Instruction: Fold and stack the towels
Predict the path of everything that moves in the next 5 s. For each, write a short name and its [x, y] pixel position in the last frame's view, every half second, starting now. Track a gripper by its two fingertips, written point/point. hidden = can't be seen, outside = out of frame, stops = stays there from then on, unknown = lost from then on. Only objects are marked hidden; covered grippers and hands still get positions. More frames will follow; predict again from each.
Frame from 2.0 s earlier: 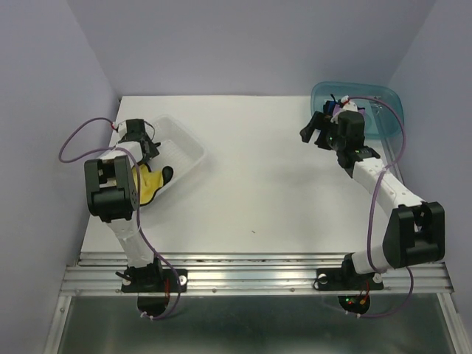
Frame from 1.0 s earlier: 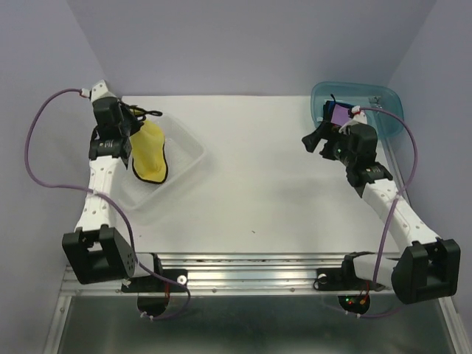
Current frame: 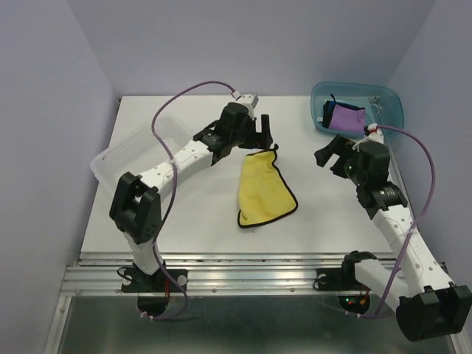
yellow and black towel: [265, 190] [265, 190] [265, 190] [268, 190] [269, 191] [269, 191] [268, 188] [266, 185] [264, 188] [274, 203] [270, 194]
robot's left gripper: [250, 138]/[272, 140] [222, 174]/[245, 174] [215, 219]/[236, 215] [216, 220]/[237, 215] [233, 220]/[250, 218] [239, 219]/[253, 218] [248, 220]/[248, 220] [236, 187]/[236, 187] [229, 174]/[229, 174] [241, 196]/[241, 196] [232, 178]/[232, 178]
robot's right gripper: [316, 151]/[338, 161] [303, 169]/[325, 177] [284, 199]/[306, 200] [297, 203]/[305, 204] [297, 203]/[301, 203] [295, 202]/[299, 203] [297, 204]/[297, 204] [297, 180]/[297, 180] [300, 169]/[300, 169] [312, 188]/[312, 188] [304, 179]/[304, 179]

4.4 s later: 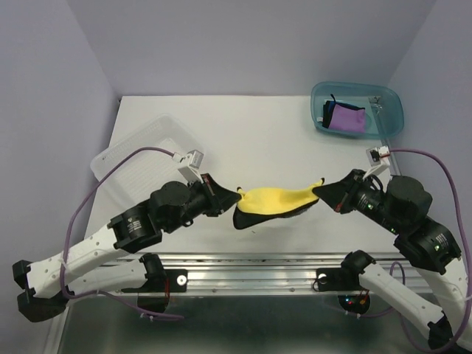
yellow and black towel: [274, 204] [270, 195] [266, 185] [263, 180] [263, 184] [263, 187] stops
robot's left gripper: [240, 194]/[240, 194] [238, 185]/[238, 185] [230, 151]/[230, 151] [230, 151]/[230, 151] [230, 167]/[230, 167] [229, 175]/[229, 175] [226, 177]/[226, 177] [219, 183]/[234, 180] [222, 176]/[238, 174] [225, 176]/[240, 173] [222, 181]/[237, 179]
robot's right gripper: [312, 187]/[312, 187] [306, 181]/[306, 181] [302, 159]/[302, 159] [298, 158]/[298, 158] [298, 180]/[298, 180] [296, 193]/[296, 193] [294, 194]/[296, 195] [294, 193]/[304, 198] [289, 191]/[300, 194] [281, 189]/[291, 192] [280, 185]/[288, 187]

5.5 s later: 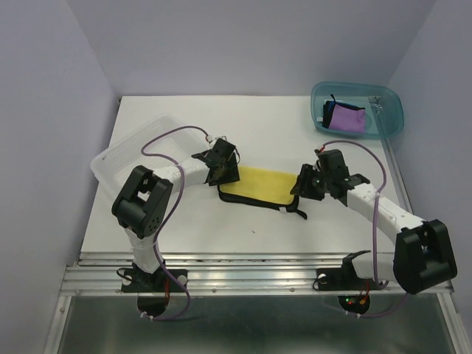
robot's left gripper: [221, 182]/[236, 179] [219, 182]/[234, 179] [217, 183]/[232, 179] [215, 183]/[234, 179] [222, 182]/[233, 180] [230, 183]/[232, 183] [234, 184]/[234, 184] [237, 184]/[237, 184] stops
robot's right gripper: [290, 192]/[300, 195] [292, 193]/[303, 196] [292, 191]/[300, 194] [298, 192]/[298, 192] [307, 194]/[307, 194] [309, 194]/[309, 194] [293, 181]/[293, 181] [261, 180]/[261, 180] [248, 176]/[248, 176] [241, 173]/[241, 173] [240, 174]/[241, 175]

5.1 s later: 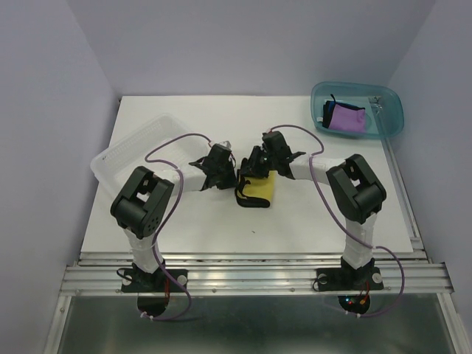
robot's left gripper: [238, 185]/[238, 185] [228, 182]/[235, 180] [233, 181]/[245, 178] [239, 189]/[249, 188] [240, 190]/[250, 189] [240, 191]/[250, 190] [239, 191]/[249, 190] [236, 187]/[250, 185] [204, 175]/[227, 170] [191, 187]/[214, 179] [190, 187]/[213, 179]
robot's right gripper: [239, 173]/[242, 175] [233, 160]/[245, 165] [242, 156]/[258, 162] [246, 170]/[261, 178] [248, 172]/[261, 177] [251, 191]/[262, 197] [253, 187]/[268, 188] [252, 151]/[264, 134] [251, 174]/[259, 156] [248, 172]/[254, 158] [250, 173]/[254, 167]

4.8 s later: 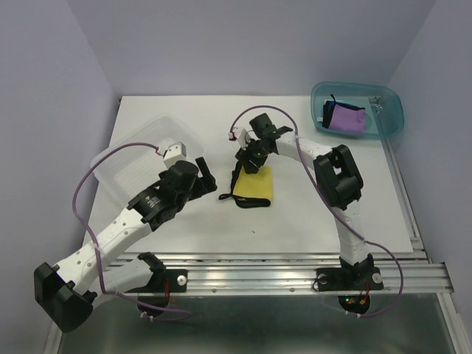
yellow and black towel: [251, 185] [260, 187] [275, 160] [307, 121] [321, 109] [327, 108] [336, 108] [342, 108] [342, 111] stops
robot's left gripper: [190, 187]/[213, 179] [190, 187]/[213, 180] [191, 186]/[214, 179] [191, 181]/[214, 174] [193, 176]/[216, 169] stops
robot's right gripper: [248, 173]/[254, 162] [255, 172]/[255, 172] [281, 142]/[281, 142] [319, 104]/[319, 104] [340, 95]/[340, 95] [349, 96]/[349, 96] [358, 100]/[358, 100] [360, 96]/[360, 96] [364, 101]/[364, 101] [364, 108]/[365, 109] [358, 107]/[374, 119]

